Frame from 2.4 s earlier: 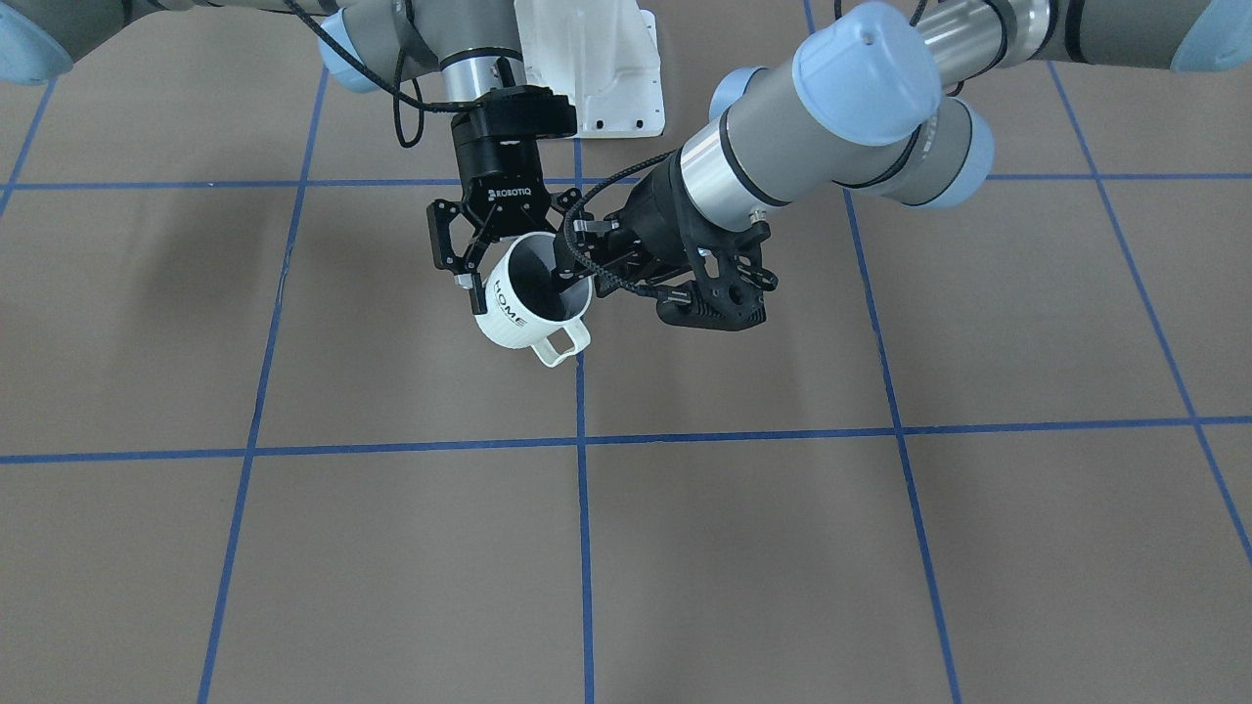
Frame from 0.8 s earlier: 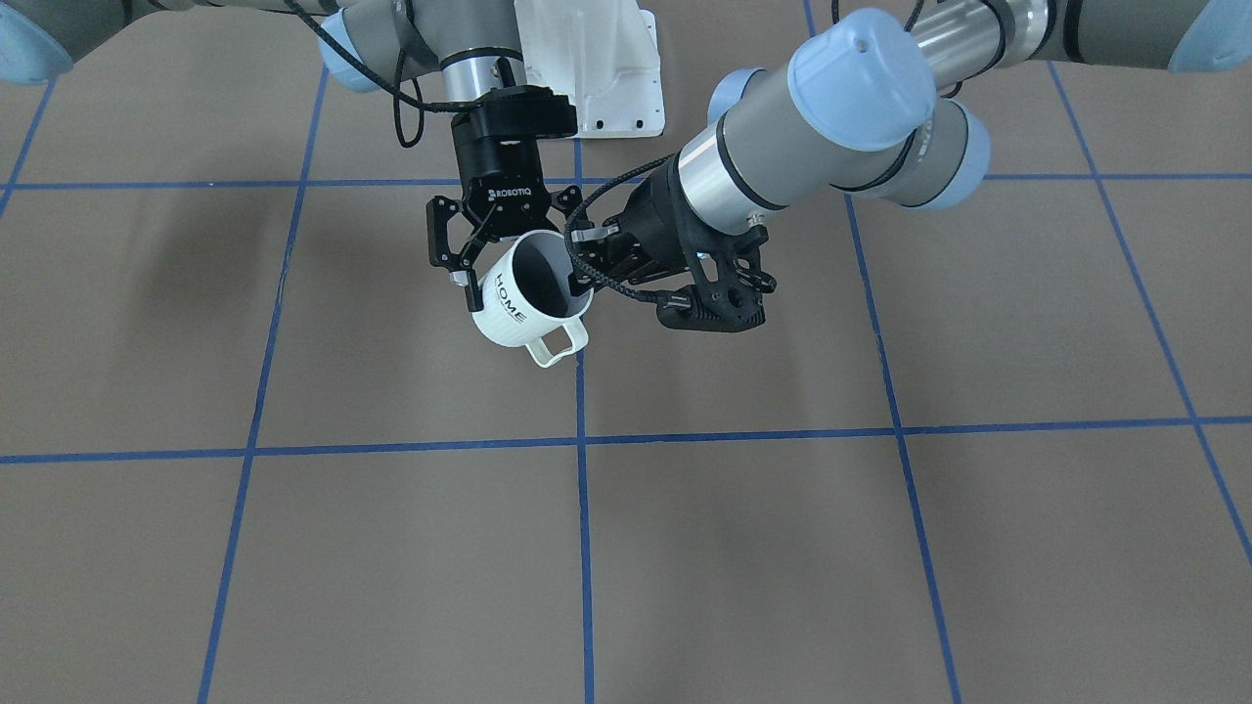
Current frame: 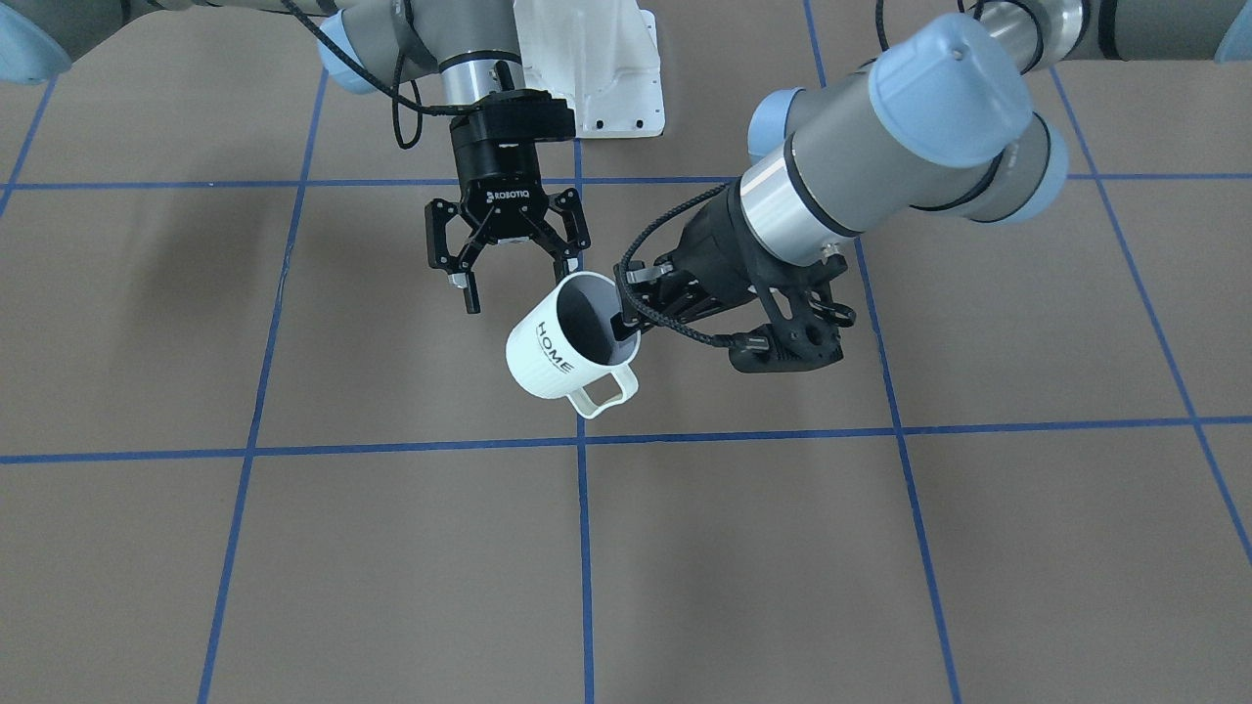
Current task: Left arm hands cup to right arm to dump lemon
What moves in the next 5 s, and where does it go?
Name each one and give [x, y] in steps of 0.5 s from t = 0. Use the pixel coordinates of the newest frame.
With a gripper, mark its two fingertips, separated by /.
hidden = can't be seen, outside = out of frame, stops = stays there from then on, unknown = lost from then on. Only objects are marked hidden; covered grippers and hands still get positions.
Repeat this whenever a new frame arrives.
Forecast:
white HOME mug: [573, 342] [703, 472] [851, 493] [1002, 500] [1047, 442] [1085, 378] [1055, 334] [1038, 311] [1027, 295] stops
robot's left gripper: [631, 346]/[627, 346] [744, 456]/[740, 457] [892, 518]/[887, 519] [1049, 495]/[1044, 495] [1113, 408]/[1109, 408] [1126, 355]/[1122, 356] [1092, 324]/[1088, 324] [1072, 289]/[1065, 289] [1095, 284]/[1042, 282] [1191, 325]/[1111, 316] outside
robot's right gripper: [562, 301]/[477, 314] [560, 303]/[475, 317] [523, 334]/[431, 343] [480, 367]/[382, 380] [370, 398]/[260, 434] [170, 377]/[55, 419] [81, 343]/outside [50, 316]/outside [2, 311]/outside outside outside

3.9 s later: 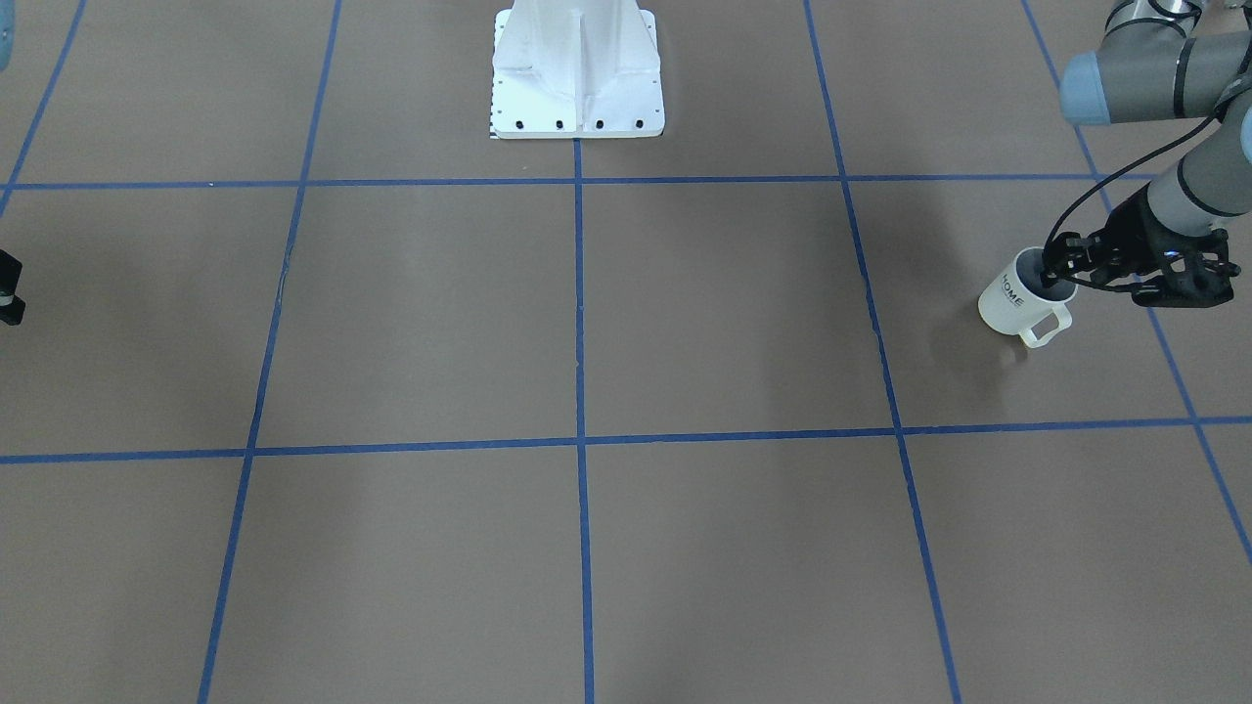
robot's left gripper: [1091, 284]/[1045, 283] [1167, 311]/[1090, 303] outside/[1227, 363] outside outside outside outside outside outside outside outside
robot's right gripper: [12, 311]/outside outside outside outside outside outside outside outside stops

